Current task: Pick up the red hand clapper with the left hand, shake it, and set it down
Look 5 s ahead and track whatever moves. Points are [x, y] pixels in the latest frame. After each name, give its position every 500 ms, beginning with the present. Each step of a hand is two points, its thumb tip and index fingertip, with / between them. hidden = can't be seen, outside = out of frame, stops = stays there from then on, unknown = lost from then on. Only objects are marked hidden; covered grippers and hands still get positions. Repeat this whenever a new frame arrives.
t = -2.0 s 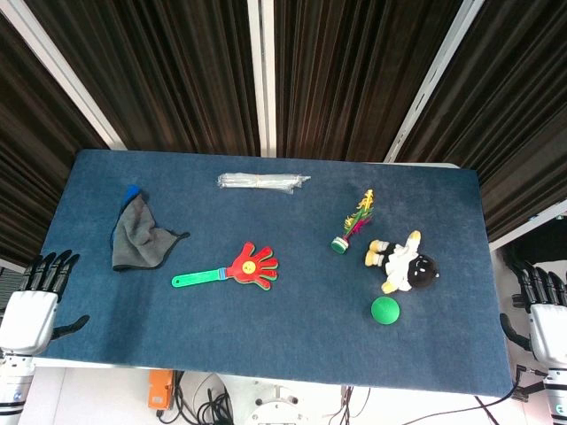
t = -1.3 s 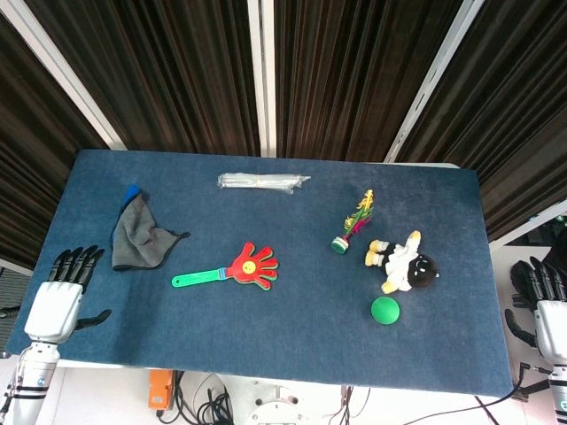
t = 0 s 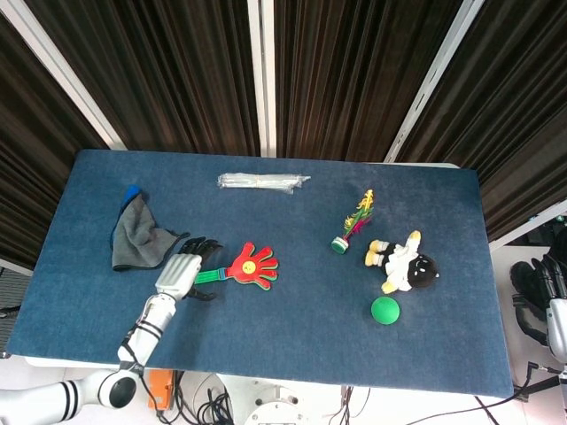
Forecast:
red hand clapper with green handle: [234, 270] [234, 270] [234, 270] [231, 266] [229, 265] [229, 265] [230, 266] [233, 259] [230, 258] [225, 262] [219, 263]
left robot hand: [215, 296]/[221, 246] [225, 292]/[224, 252] [227, 287]/[226, 255] [217, 280]/[218, 254] [220, 276]/[222, 250] [221, 274]/[224, 249] [221, 274]/[223, 250] [223, 267]/[225, 247] [221, 267]/[220, 250] [212, 266]/[212, 251] [202, 262]/[204, 248]

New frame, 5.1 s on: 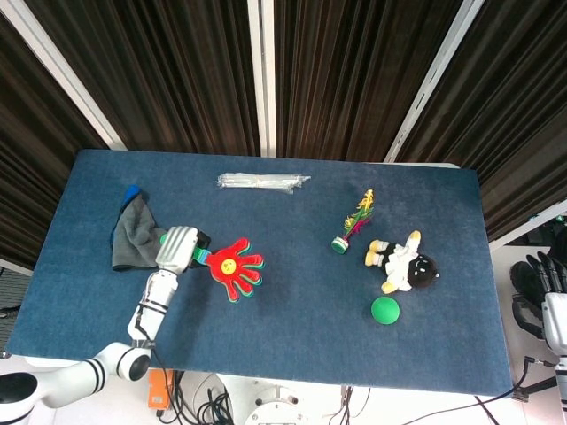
red hand clapper with green handle: [219, 263] [210, 257] [197, 254] [178, 237] [159, 220] [177, 250] [169, 240] [156, 217] [181, 253] [196, 267] [175, 237]
left robot hand: [200, 261]/[203, 247] [191, 258]/[196, 244] [177, 254]/[183, 240] [165, 245]/[168, 228] [172, 252]/[175, 239] [160, 256]/[165, 240] [151, 245]/[153, 230] [145, 237]/[147, 219] [166, 251]/[173, 235] [179, 260]/[186, 246] [162, 247]/[168, 230]
right robot hand: [516, 303]/[528, 256] [512, 304]/[524, 257] [508, 303]/[520, 256] [502, 302]/[512, 254] [501, 302]/[510, 254] [502, 303]/[512, 255] [503, 303]/[513, 255] [501, 303]/[511, 256] stops

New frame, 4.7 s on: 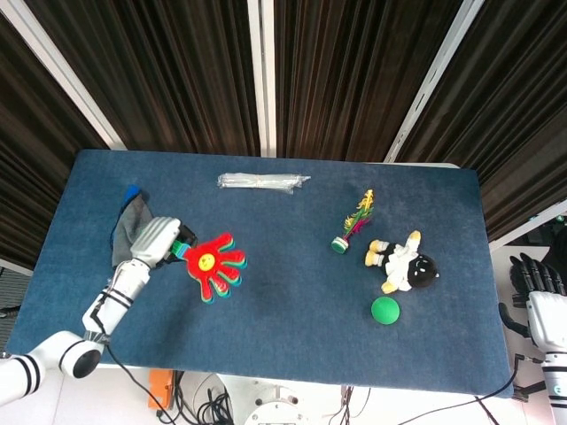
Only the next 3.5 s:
red hand clapper with green handle: [196, 259] [161, 223] [190, 267] [196, 258] [185, 244] [188, 257] [206, 286] [214, 275]
left robot hand: [178, 257]/[186, 243] [151, 241]/[157, 222] [174, 262]/[180, 249] [179, 258]/[186, 243] [169, 252]/[176, 235] [171, 260]/[178, 245] [187, 275]/[195, 264] [195, 271]/[201, 258]

